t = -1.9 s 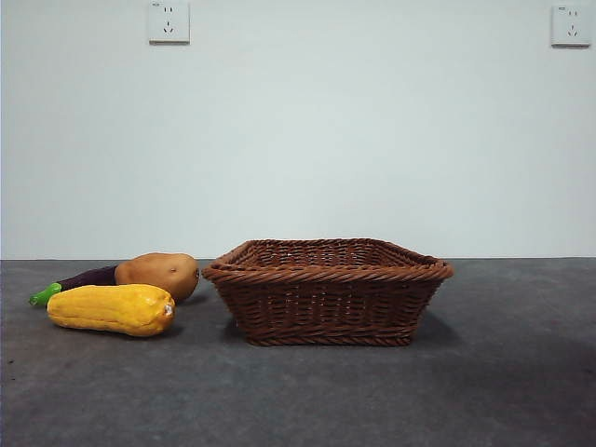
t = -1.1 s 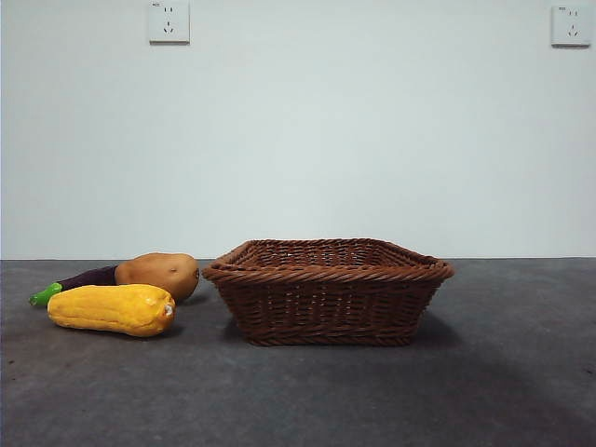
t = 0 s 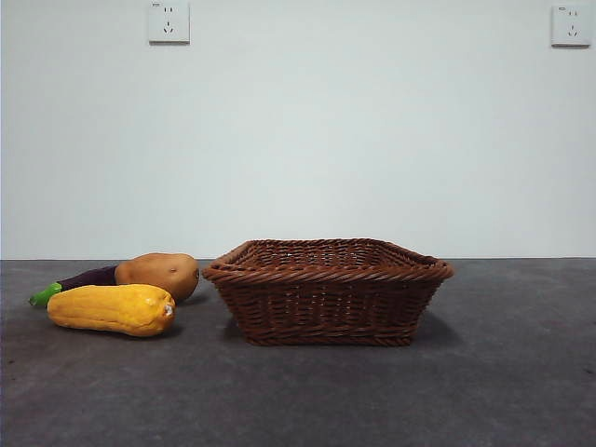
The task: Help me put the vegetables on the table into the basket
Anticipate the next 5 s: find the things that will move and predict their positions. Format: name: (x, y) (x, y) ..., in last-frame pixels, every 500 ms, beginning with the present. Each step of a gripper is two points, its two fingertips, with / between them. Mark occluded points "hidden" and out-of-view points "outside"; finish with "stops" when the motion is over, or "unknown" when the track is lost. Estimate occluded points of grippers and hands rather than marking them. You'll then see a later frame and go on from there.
brown wicker basket: (328, 291) (328, 291) (328, 291) (328, 291) (328, 291) (338, 291) (365, 224) (412, 57) (443, 12) stops
left gripper: outside outside outside outside outside outside outside (67, 147)/(33, 77) (81, 277)/(101, 221) (97, 341)/(126, 288) (120, 329)/(128, 295)
right gripper: outside outside outside (437, 127)/(517, 165) (402, 205)/(481, 231) (383, 262)/(431, 271) (400, 193)/(410, 191) outside outside outside outside

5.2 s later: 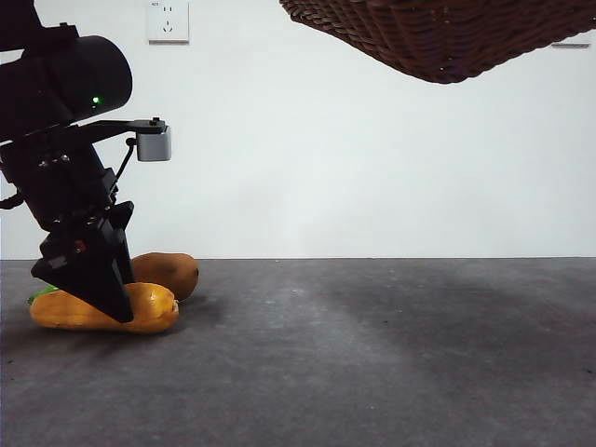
brown wicker basket: (447, 9) (446, 60) (440, 178) (436, 230) (430, 235) (431, 236) (455, 217) (456, 202) (455, 193) (454, 190) (460, 208)
yellow corn cob: (104, 309) (65, 155) (122, 32) (345, 116) (410, 191) (435, 232) (463, 217) (482, 204) (483, 200) (480, 198) (481, 208)
brown potato: (156, 278) (156, 278) (156, 278) (156, 278) (156, 278) (156, 278) (156, 278) (156, 278) (156, 278) (154, 278) (169, 212)
left gripper: (128, 321)/(128, 294) (127, 246)/(121, 223) outside (398, 73)/(340, 92) (474, 130)/(398, 150) (498, 98)/(384, 145) (271, 110)/(228, 112) (162, 253)/(153, 240) (160, 294)/(153, 274) (169, 299)/(162, 277) (190, 228)/(181, 212)
right gripper: outside outside (474, 126)/(486, 126) (475, 174)/(488, 174) (473, 176)/(486, 176) (468, 178)/(482, 178) (493, 168)/(506, 168) (498, 156)/(511, 156) (494, 149)/(507, 149) (493, 147)/(506, 147) (502, 163)/(516, 163)

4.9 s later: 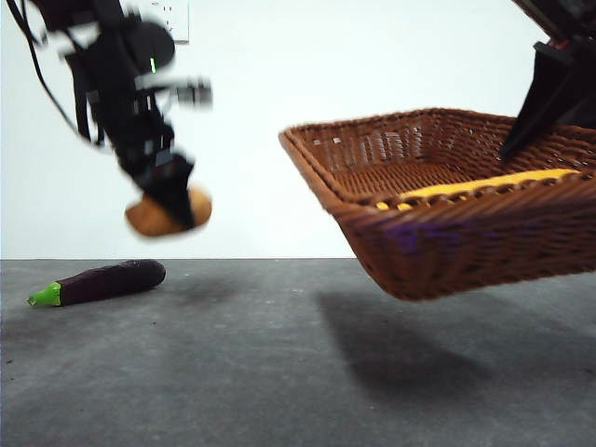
brown wicker basket: (460, 201) (461, 224) (445, 226) (445, 228) (445, 230) (445, 230) (445, 235) (445, 235) (441, 240) (390, 231) (374, 228)
yellow corn cob: (481, 203) (482, 219) hidden hidden (464, 222) (473, 223) (486, 228) (486, 228) (482, 228) (434, 216) (418, 213)
brown potato: (169, 212) hidden (401, 137) (408, 172) (398, 182) (407, 187) (413, 190) (413, 190) (410, 192) (349, 170) (327, 164)
purple eggplant: (99, 283) (99, 283) (99, 283) (99, 283) (99, 283) (99, 283) (99, 283) (97, 271) (111, 66) (231, 65) (279, 132)
left gripper: (190, 228)/(181, 212) outside (453, 141)/(387, 141) (459, 173)/(391, 169) (360, 59)/(298, 84) (150, 144)/(102, 140) (145, 280)/(105, 270) (125, 276)/(106, 264) (134, 68)/(115, 57) (258, 80)/(237, 69) (301, 138)/(285, 127)
right gripper: (502, 157)/(515, 157) (503, 176)/(516, 176) (484, 175)/(497, 175) (484, 176)/(497, 176) (484, 177)/(497, 177) (483, 177)/(496, 177) (485, 179)/(498, 179) (485, 179)/(498, 179) (486, 181)/(499, 181) (436, 160)/(451, 160) (420, 154)/(434, 154)

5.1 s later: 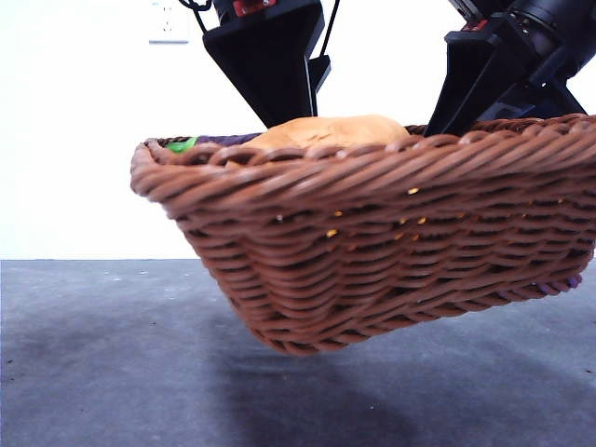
brown wicker basket: (374, 228) (412, 200) (470, 220) (496, 265) (503, 298) stops
yellow corn cob: (417, 213) (435, 190) (479, 218) hidden hidden hidden hidden hidden hidden hidden hidden
brown potato: (326, 164) (362, 151) (433, 191) (471, 240) (487, 269) stops
purple eggplant: (284, 160) (341, 153) (420, 191) (447, 239) (449, 267) stops
right gripper: (419, 154)/(434, 154) (453, 145)/(467, 145) (507, 182)/(519, 182) (534, 233)/(556, 232) (546, 272)/(585, 270) (563, 51)/(594, 73) outside outside outside outside outside

